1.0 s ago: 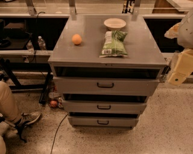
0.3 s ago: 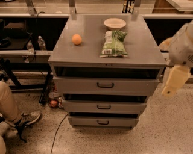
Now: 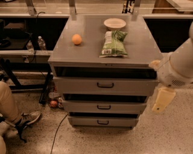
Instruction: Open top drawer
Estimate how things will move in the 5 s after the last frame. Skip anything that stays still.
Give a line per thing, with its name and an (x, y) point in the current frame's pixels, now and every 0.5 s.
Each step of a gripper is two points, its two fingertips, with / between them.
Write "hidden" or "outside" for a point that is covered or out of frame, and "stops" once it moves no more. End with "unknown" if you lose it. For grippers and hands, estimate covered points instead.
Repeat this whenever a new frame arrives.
gray drawer with black handle: (106, 80) (106, 80) (106, 80) (106, 80) (106, 80) (106, 80) (106, 80) (106, 81) (106, 82) (106, 84) (106, 87)
robot gripper: (149, 65)/(155, 112) (145, 71)/(150, 115) (142, 74)/(147, 116) (140, 75)/(144, 115) (137, 74)/(140, 112) (134, 73)/(137, 108) (132, 74)/(135, 106) (131, 77)/(132, 102) (130, 79)/(130, 98) (131, 85)/(131, 96) (131, 90)/(132, 100)

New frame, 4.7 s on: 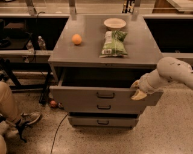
gray drawer with black handle: (106, 85) (106, 87) (106, 88) (106, 89) (106, 91) (106, 93) (106, 96) (106, 98) (105, 102) (106, 103) (106, 107)
robot gripper: (130, 88)/(131, 98) (132, 91)/(133, 101) (133, 91)/(133, 102) (133, 94)/(134, 104) (134, 97)/(134, 108) (135, 100)/(135, 111) (137, 105)/(136, 117) (138, 108)/(137, 120) (139, 113)/(138, 125) (141, 117)/(140, 129) (144, 125)/(144, 135)

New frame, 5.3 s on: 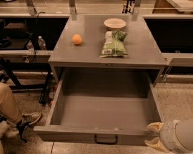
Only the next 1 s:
robot gripper: (147, 128)/(145, 141) (151, 124)/(154, 153) (154, 115)/(158, 153)

